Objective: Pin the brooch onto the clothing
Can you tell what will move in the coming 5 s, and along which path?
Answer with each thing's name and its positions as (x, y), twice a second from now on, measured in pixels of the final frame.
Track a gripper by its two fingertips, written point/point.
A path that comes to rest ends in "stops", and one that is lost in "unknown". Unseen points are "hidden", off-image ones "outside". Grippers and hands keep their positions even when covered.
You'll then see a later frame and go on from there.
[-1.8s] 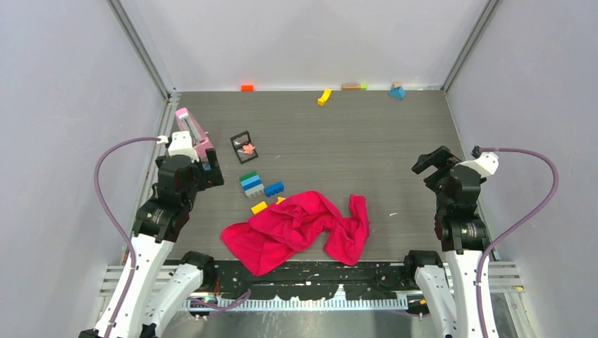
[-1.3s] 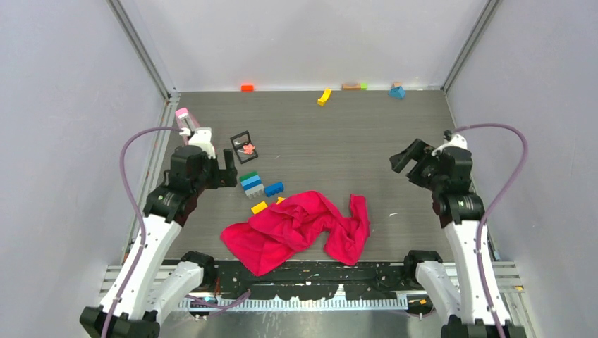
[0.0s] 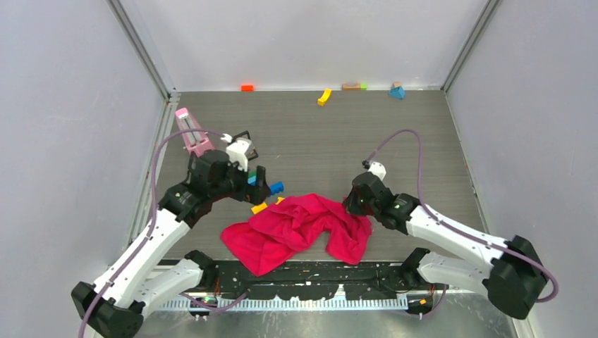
red shirt: (295, 231) (332, 214) (359, 213) (358, 216) (355, 217) (353, 218) (353, 218) (353, 218) (352, 218) (354, 206) (359, 179)
robot's left gripper: (246, 182)/(270, 190) (276, 226)/(298, 240) (296, 234)/(319, 251) (308, 226)/(331, 239) (320, 223)/(333, 229) (324, 219)/(333, 222) (326, 215)/(337, 217) (319, 214)/(334, 216) (324, 210)/(335, 213) (330, 208)/(335, 209) (315, 145)/(316, 146)
robot's right gripper: (345, 203)/(345, 203) (372, 171)/(372, 171) (394, 173)/(394, 173) (398, 177)/(398, 177) (398, 178)/(398, 178) (398, 178)/(398, 178) (398, 180)/(398, 180) (398, 181)/(398, 181) (396, 181)/(396, 181) (395, 180)/(395, 180) (401, 146)/(401, 146)

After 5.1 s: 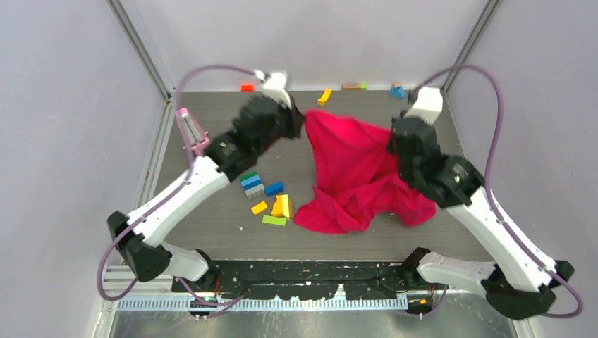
red shirt: (360, 176) (271, 136) (265, 157) (261, 178) (256, 182) (259, 181) (290, 118) (319, 138) (343, 155) (355, 85) (360, 99)
robot's left gripper: (306, 118)/(307, 118) (247, 51)/(247, 51) (259, 130)/(260, 130) (189, 164)/(190, 164) (168, 172)/(168, 172) (179, 166)/(180, 166) (191, 92)/(192, 92) (177, 61)/(178, 61) (264, 53)/(265, 53) (271, 7)/(271, 8) (266, 109)/(273, 111)
robot's right gripper: (401, 129)/(401, 129) (464, 29)/(464, 29) (382, 130)/(394, 132) (320, 151)/(337, 152) (266, 146)/(282, 144) (280, 145)/(280, 145) (372, 57)/(372, 57) (523, 77)/(523, 77) (441, 65)/(441, 65) outside (436, 135)/(438, 136)

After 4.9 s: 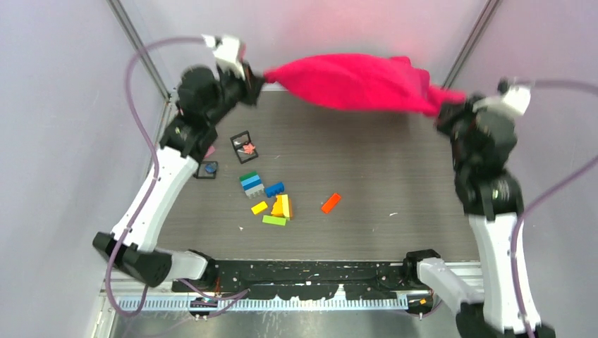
red shirt: (361, 83) (368, 127) (378, 162) (378, 162) (376, 165) (374, 169) (374, 169) (374, 170) (371, 174) stops
long orange brick: (331, 203) (331, 203) (331, 203) (330, 203) (327, 206) (319, 213) (319, 213) (319, 213) (317, 213) (315, 214) (313, 216)
robot's left gripper: (266, 77)/(267, 77) (250, 173)/(273, 179) (247, 155)/(272, 164) (231, 158)/(259, 165) (229, 158)/(257, 165) (226, 159)/(255, 165) (227, 159)/(255, 165) (230, 160)/(258, 166) stops
robot's right gripper: (447, 103)/(447, 103) (409, 181)/(423, 200) (380, 183)/(396, 198) (367, 199)/(379, 206) (350, 207)/(359, 211) (341, 215)/(352, 220) (358, 201)/(380, 212) (361, 220)/(373, 225) (344, 228)/(355, 233) (339, 225)/(357, 231) (326, 192)/(351, 196)

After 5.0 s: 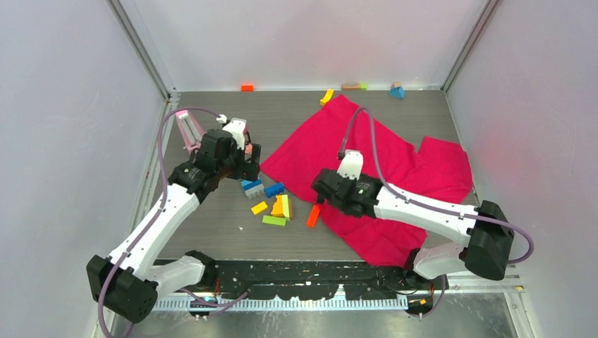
leaf-shaped brooch: (249, 148) (249, 148) hidden hidden hidden hidden hidden hidden hidden (273, 161) (282, 175)
robot's left gripper: (231, 162)/(259, 168) (232, 156)/(257, 153) (237, 157)/(256, 154) (241, 149)/(255, 147) (242, 143)/(256, 142) (240, 145)/(255, 144) (241, 148)/(255, 148) (244, 148)/(253, 148) (248, 145)/(257, 146) (262, 157)/(270, 158) (288, 191)/(291, 193)
robot's right gripper: (326, 193)/(351, 196) (345, 177)/(365, 182) (346, 180)/(365, 185) (340, 187)/(357, 190) (337, 185)/(354, 189) (336, 187)/(353, 190) (336, 187)/(353, 191) (337, 188)/(353, 191) (340, 188)/(356, 192) (339, 190)/(354, 191) (316, 192)/(326, 194)

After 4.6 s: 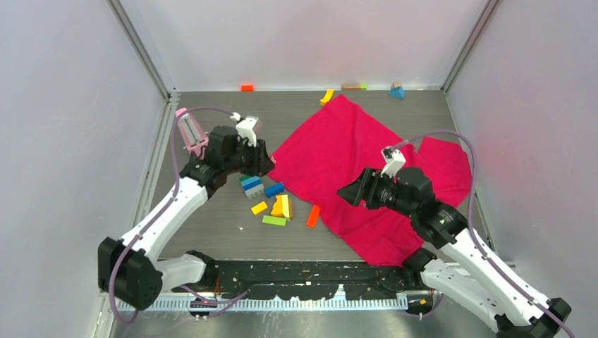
leaf-shaped brooch: (273, 161) (284, 178) (296, 194) (300, 201) (300, 199) (302, 205) (304, 214) (303, 221) (302, 225) stops
robot's left gripper: (266, 163)/(274, 165) (291, 194)/(293, 197) (299, 205)/(298, 208) (300, 204)/(299, 207) (299, 202)/(298, 204) (300, 203)/(299, 206) (302, 216)/(300, 219) (303, 223)/(301, 225) (302, 227)/(300, 228) (301, 217)/(303, 227) (299, 217)/(304, 229)
robot's right gripper: (339, 191)/(353, 192) (311, 199)/(320, 198) (311, 209)/(314, 202) (301, 210)/(304, 204) (298, 207)/(300, 204) (311, 210)/(317, 201) (309, 221)/(314, 202) (306, 226)/(307, 214) (304, 223)/(304, 223) (312, 218)/(312, 218) (309, 222)/(309, 222)

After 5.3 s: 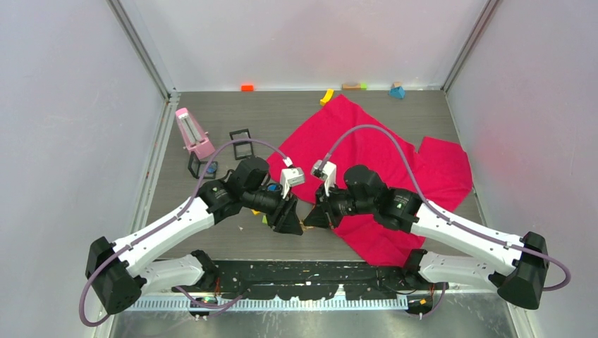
leaf-shaped brooch: (304, 226) (305, 228) (309, 207) (312, 206) (312, 206) (308, 201) (308, 193) (297, 179) (278, 165) stops
robot's left gripper: (300, 224)/(303, 231) (302, 229)/(302, 229) (306, 212)/(306, 212) (311, 211)/(311, 212) (311, 213)/(311, 214) (310, 208)/(310, 208) (307, 199)/(307, 200) (291, 175)/(292, 175) (277, 169)/(277, 169) stops
robot's right gripper: (306, 222)/(306, 221) (306, 225)/(308, 221) (326, 218)/(335, 202) (316, 215)/(319, 204) (316, 210)/(316, 206) (312, 199)/(313, 199) (313, 201)/(320, 193) (334, 171)/(355, 169) (330, 175)/(350, 174) (310, 171)/(327, 169) (299, 166)/(312, 165)

